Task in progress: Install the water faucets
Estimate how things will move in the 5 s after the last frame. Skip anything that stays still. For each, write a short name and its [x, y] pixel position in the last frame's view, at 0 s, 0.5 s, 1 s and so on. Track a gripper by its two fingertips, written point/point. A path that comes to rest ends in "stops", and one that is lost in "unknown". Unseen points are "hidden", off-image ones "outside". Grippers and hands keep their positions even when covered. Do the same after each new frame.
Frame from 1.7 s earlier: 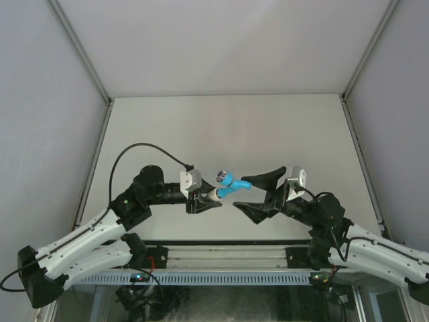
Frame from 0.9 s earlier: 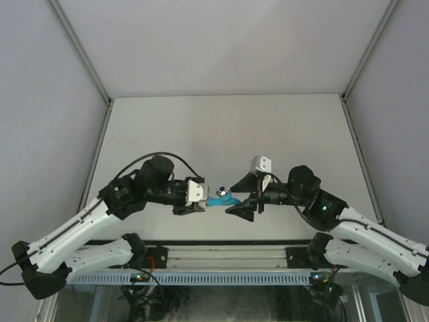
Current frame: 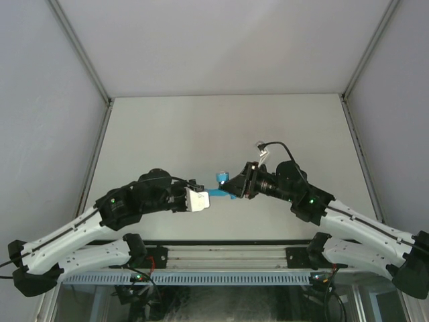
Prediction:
blue plastic faucet: [222, 188] [224, 191] [226, 202] [226, 206] [227, 203] [227, 199] [226, 196] [226, 195] [227, 198] [227, 201] [227, 203]
white elbow pipe fitting: [199, 194] [200, 195] [201, 204] [202, 207] [202, 203] [204, 196] [202, 193] [202, 192] [202, 194] [203, 196] [204, 199]
robot's left gripper: [199, 187]/[200, 198] [200, 189]/[201, 200] [202, 200]/[202, 211] [202, 204]/[201, 215] [204, 197]/[204, 208] [204, 189]/[205, 200] [203, 185]/[205, 196] [204, 186]/[205, 197] [204, 189]/[205, 200] [204, 191]/[205, 202] [205, 192]/[206, 204]
robot's right gripper: [221, 186]/[225, 185] [233, 197]/[241, 176] [237, 214]/[235, 190] [230, 209]/[228, 197] [227, 207]/[227, 202] [228, 196]/[230, 193] [233, 185]/[238, 188] [246, 194]/[259, 167] [239, 204]/[239, 181] [232, 203]/[230, 188] [231, 205]/[231, 200]

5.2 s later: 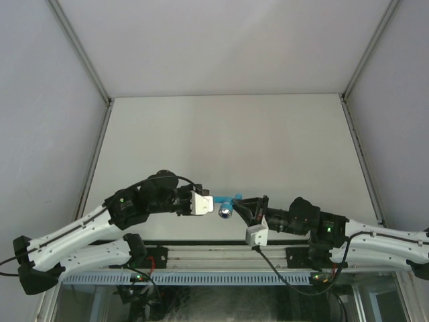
blue plastic faucet: [227, 204] [227, 203] [228, 204] [230, 194] [231, 191] [230, 189] [228, 190] [229, 192] [229, 191] [229, 192] [229, 194]
robot's left gripper: [205, 194]/[205, 205] [206, 194]/[206, 205] [206, 195]/[206, 206] [208, 189]/[209, 200] [209, 186]/[211, 198] [209, 188]/[211, 200] [207, 189]/[208, 201] [209, 192]/[210, 203] [208, 191]/[209, 203] [209, 192]/[210, 203] [210, 194]/[211, 206]
robot's right gripper: [232, 206]/[232, 202] [231, 213]/[232, 198] [224, 210]/[225, 199] [226, 198]/[229, 187] [227, 188]/[231, 182] [227, 191]/[230, 185] [229, 198]/[233, 181] [229, 186]/[232, 179] [233, 187]/[240, 176] [235, 215]/[237, 187] [230, 195]/[230, 183]

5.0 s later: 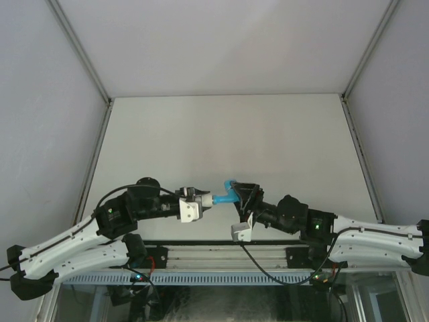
blue plastic faucet: [229, 195] [231, 198] [228, 195] [223, 191] [224, 191] [225, 195] [227, 201] [227, 206] [226, 211] [226, 214] [225, 204]
white elbow pipe fitting: [205, 201] [204, 201] [201, 195] [197, 190] [197, 191] [199, 194] [200, 197] [201, 201] [201, 204] [201, 206] [200, 200]
robot's left gripper: [210, 194]/[211, 206] [211, 194]/[212, 206] [208, 187]/[210, 199] [200, 184]/[202, 195] [203, 185]/[205, 195] [204, 187]/[206, 198] [205, 191]/[206, 203] [206, 196]/[206, 207] [205, 198]/[205, 210] [207, 201]/[206, 212] [205, 196]/[206, 208]
robot's right gripper: [230, 194]/[230, 184] [234, 200]/[235, 190] [234, 199]/[236, 191] [224, 197]/[227, 196] [229, 188]/[233, 187] [241, 193]/[249, 174] [241, 206]/[243, 185] [237, 206]/[234, 191] [230, 206]/[229, 201] [230, 213]/[230, 205] [226, 210]/[228, 201]

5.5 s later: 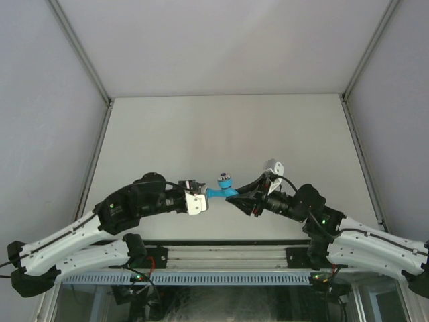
blue plastic faucet: [224, 188] [226, 188] [226, 188] [227, 190] [227, 191] [227, 193] [230, 196] [231, 197] [232, 197] [230, 193] [226, 192]
robot's left gripper: [206, 186]/[208, 198] [206, 186]/[208, 198] [205, 186]/[207, 198] [206, 187]/[208, 199] [208, 190]/[209, 202] [208, 192]/[209, 204] [212, 194]/[212, 205] [211, 192]/[212, 204] [211, 187]/[212, 199] [207, 181]/[209, 193] [205, 182]/[207, 194]
robot's right gripper: [227, 196]/[230, 191] [224, 202]/[230, 188] [234, 210]/[240, 186] [239, 201]/[243, 180] [235, 197]/[238, 181] [231, 194]/[232, 182] [230, 198]/[231, 187] [231, 200]/[231, 194] [230, 198]/[233, 193] [233, 183]/[238, 183] [243, 190]/[258, 161]

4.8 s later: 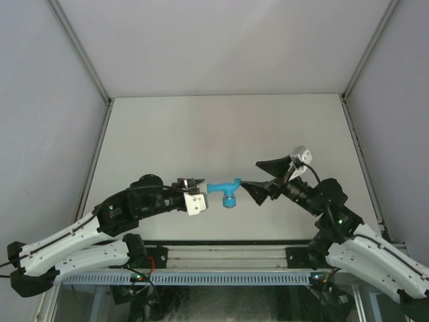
blue plastic faucet: [227, 191] [226, 196] [226, 201] [225, 207] [227, 201] [230, 190] [234, 177] [235, 180] [237, 180] [239, 181] [242, 185]
white elbow pipe fitting: [200, 188] [200, 193] [200, 197] [200, 201] [203, 197] [209, 191] [217, 185] [222, 188] stops
robot's left gripper: [205, 181]/[207, 193] [205, 186]/[207, 198] [206, 191]/[207, 203] [206, 195]/[207, 207] [209, 189]/[211, 202] [211, 179]/[214, 192] [203, 169]/[213, 197] [192, 165]/[208, 188] [178, 159]/[199, 175] [170, 160]/[192, 168] [168, 160]/[190, 165]
robot's right gripper: [241, 181]/[257, 162] [241, 198]/[246, 175] [234, 203]/[231, 189] [228, 205]/[228, 203] [230, 203]/[232, 198] [235, 190]/[237, 187] [239, 181]/[242, 178] [237, 183]/[241, 181] [240, 181]/[243, 180] [240, 186]/[246, 188] [248, 181]/[263, 185]

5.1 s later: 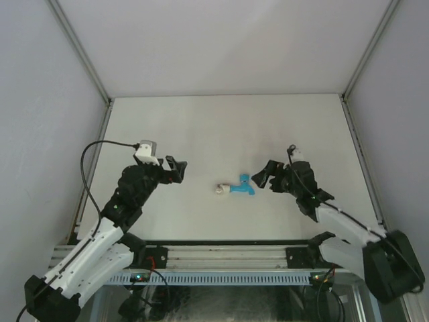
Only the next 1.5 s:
robot's left gripper: [164, 160]/[185, 162] [129, 166]/[150, 155] [107, 169]/[128, 153] [101, 168]/[123, 153]
robot's right gripper: [254, 177]/[271, 180] [286, 148]/[311, 150] [296, 143]/[324, 146] [297, 147]/[326, 148]

